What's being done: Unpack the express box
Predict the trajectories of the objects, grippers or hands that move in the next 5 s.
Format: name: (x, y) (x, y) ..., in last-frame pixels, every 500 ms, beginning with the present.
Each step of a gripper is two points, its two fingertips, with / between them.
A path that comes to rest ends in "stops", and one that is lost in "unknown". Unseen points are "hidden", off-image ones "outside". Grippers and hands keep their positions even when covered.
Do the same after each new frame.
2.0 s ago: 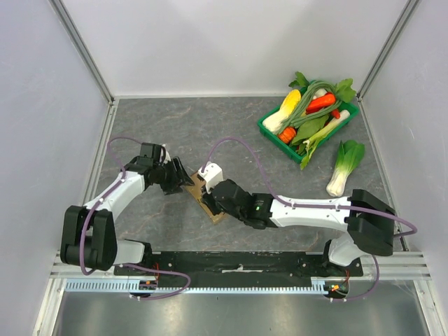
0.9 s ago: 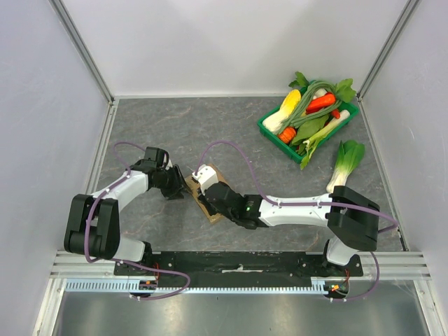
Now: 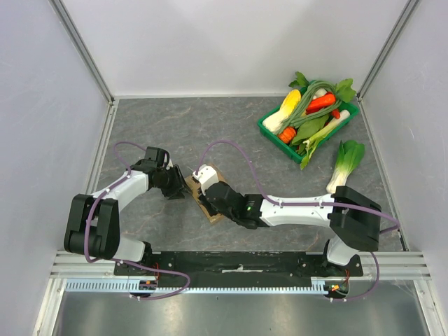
brown cardboard box: (213, 192) (213, 192) (213, 192) (216, 192) (217, 191) (216, 191) (216, 192) (216, 192) (216, 191) (226, 187) (226, 186)
yellow utility knife: (204, 198) (203, 199) (203, 200) hidden hidden hidden hidden hidden hidden (227, 211) hidden
robot's left gripper: (184, 196)/(191, 192) (185, 196)/(191, 192) (185, 196)/(191, 192) (189, 196)/(192, 194) (192, 196)/(193, 195) (191, 195)/(193, 194) (190, 196)/(194, 193) (177, 187)/(188, 180) (188, 188)/(192, 186) (213, 167)/(217, 164) (190, 182)/(194, 180)
robot's right gripper: (202, 200)/(203, 199) (202, 201)/(202, 200) (202, 203)/(203, 202) (206, 206)/(207, 205) (212, 210)/(213, 209) (219, 217)/(220, 216) (224, 211)/(225, 210) (246, 177)/(247, 177) (238, 190)/(239, 189) (225, 208)/(226, 207) (249, 163)/(250, 162)

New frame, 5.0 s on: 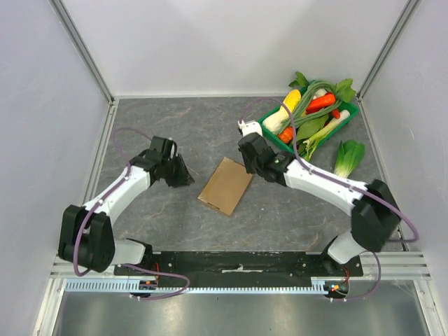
brown cardboard box: (226, 186) (226, 186) (232, 184) (232, 184) (233, 184) (235, 184) (234, 183) (228, 184) (215, 189) (212, 192) (212, 192)
yellow utility knife: hidden hidden hidden (252, 192) (253, 171) hidden (250, 164) (243, 162) (227, 171) (228, 171) (229, 175)
robot's left gripper: (190, 183)/(194, 181) (193, 208)/(197, 206) (203, 183)/(206, 182) (202, 168)/(211, 163) (202, 188)/(213, 182) (208, 196)/(216, 191) (212, 194)/(216, 192) (210, 198)/(213, 195) (206, 199)/(210, 197) (194, 200)/(198, 197) (183, 174)/(193, 170)
robot's right gripper: (250, 162)/(250, 162) (248, 158)/(249, 158) (260, 177)/(261, 177) (252, 191)/(253, 190) (254, 165)/(255, 165) (252, 161)/(253, 161) (249, 163)/(249, 163) (243, 160)/(244, 160) (224, 171)/(225, 171) stops

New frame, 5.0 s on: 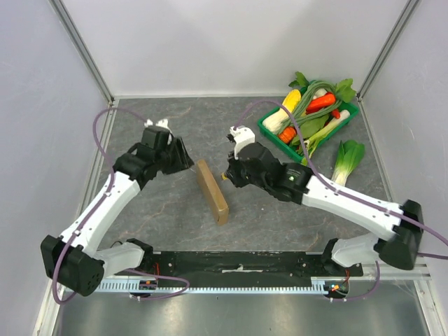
brown cardboard box: (212, 192) (212, 192) (212, 192) (213, 191) (215, 185) (216, 184) (217, 184) (216, 186) (216, 192) (212, 196) (210, 198)
yellow utility knife: (229, 175) (223, 197) hidden hidden hidden (243, 204) (246, 198) (247, 194) (248, 191) (256, 181) (255, 174)
robot's left gripper: (182, 166)/(193, 163) (212, 149)/(222, 150) (222, 168)/(229, 170) (222, 174)/(229, 175) (227, 172)/(233, 173) (231, 168)/(238, 171) (229, 170)/(236, 176) (232, 173)/(238, 181) (235, 176)/(240, 182) (231, 178)/(235, 185) (232, 184)/(235, 191)
robot's right gripper: (227, 173)/(228, 172) (214, 220)/(214, 219) (211, 226)/(211, 225) (216, 222)/(217, 221) (236, 210)/(237, 210) (243, 203)/(243, 202) (245, 197)/(246, 196) (246, 192)/(247, 192) (247, 190)/(248, 190) (257, 177)/(258, 177) (252, 172)/(253, 172)

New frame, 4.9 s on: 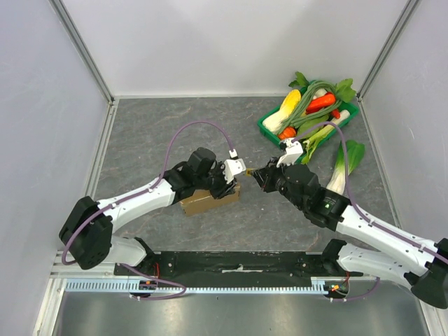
yellow utility knife: (255, 173) (250, 180) (250, 180) (249, 179) (249, 179) (249, 180) (249, 182) (258, 202) (253, 174) (249, 176) (246, 179)
robot's left gripper: (232, 183)/(234, 191) (232, 183)/(235, 191) (232, 183)/(235, 191) (233, 183)/(235, 191) (232, 182)/(235, 190) (232, 182)/(235, 190) (231, 182)/(235, 189) (224, 174)/(228, 181) (227, 183)/(230, 190) stops
robot's right gripper: (253, 171)/(254, 171) (251, 178)/(252, 178) (251, 177)/(252, 177) (250, 177)/(251, 176) (249, 178)/(250, 178) (249, 179)/(250, 179) (251, 182)/(252, 182) (257, 201)/(258, 200) (254, 173)/(255, 173) (247, 176)/(248, 176) (246, 179)/(247, 179)

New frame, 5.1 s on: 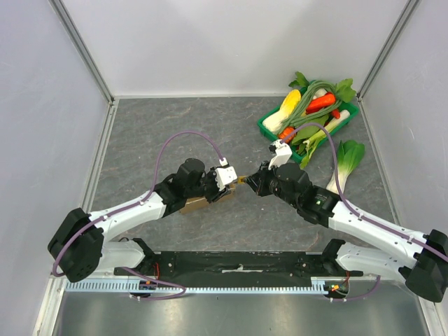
brown cardboard box: (206, 197) (206, 197) (208, 200) (207, 198) (206, 199) (205, 197) (207, 194) (214, 191) (213, 191) (213, 189) (214, 186)
yellow utility knife: (246, 180) (244, 179) (247, 184) (256, 190) (249, 198) (239, 189) (221, 172) (211, 162) (230, 152) hidden hidden
robot's left gripper: (227, 184)/(230, 192) (228, 182)/(231, 190) (230, 184)/(233, 192) (227, 179)/(231, 186) (222, 167)/(236, 183) (172, 161)/(195, 162) (184, 193)/(200, 192) (184, 190)/(200, 188) (171, 156)/(193, 157) (213, 161)/(221, 163) (223, 168)/(229, 171)
robot's right gripper: (246, 179)/(246, 179) (244, 179)/(245, 179) (248, 185)/(249, 185) (257, 190)/(258, 190) (250, 197)/(250, 197) (240, 189)/(241, 189) (217, 168)/(218, 168) (207, 164)/(208, 164) (231, 157)/(231, 156) (225, 216)/(226, 215) (241, 201)/(242, 200)

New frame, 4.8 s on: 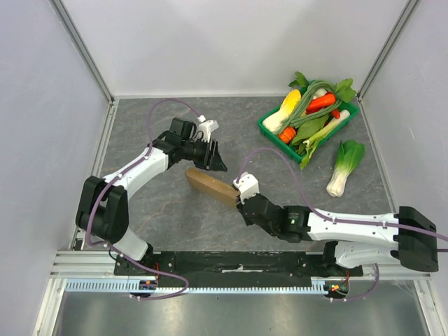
yellow utility knife: hidden (246, 192) (245, 185) (252, 178) (262, 175) (262, 182) (261, 181) stops
robot's left gripper: (221, 168)/(227, 169) (225, 169)/(231, 174) (225, 172)/(233, 182) (228, 175)/(232, 181) (229, 183)/(232, 191) stops
robot's right gripper: (239, 206)/(240, 206) (247, 189)/(248, 188) (244, 182)/(245, 181) (252, 176)/(253, 176) (264, 174)/(265, 174) (263, 182)/(264, 182) (261, 179)/(261, 179) (258, 180)/(259, 180) stops

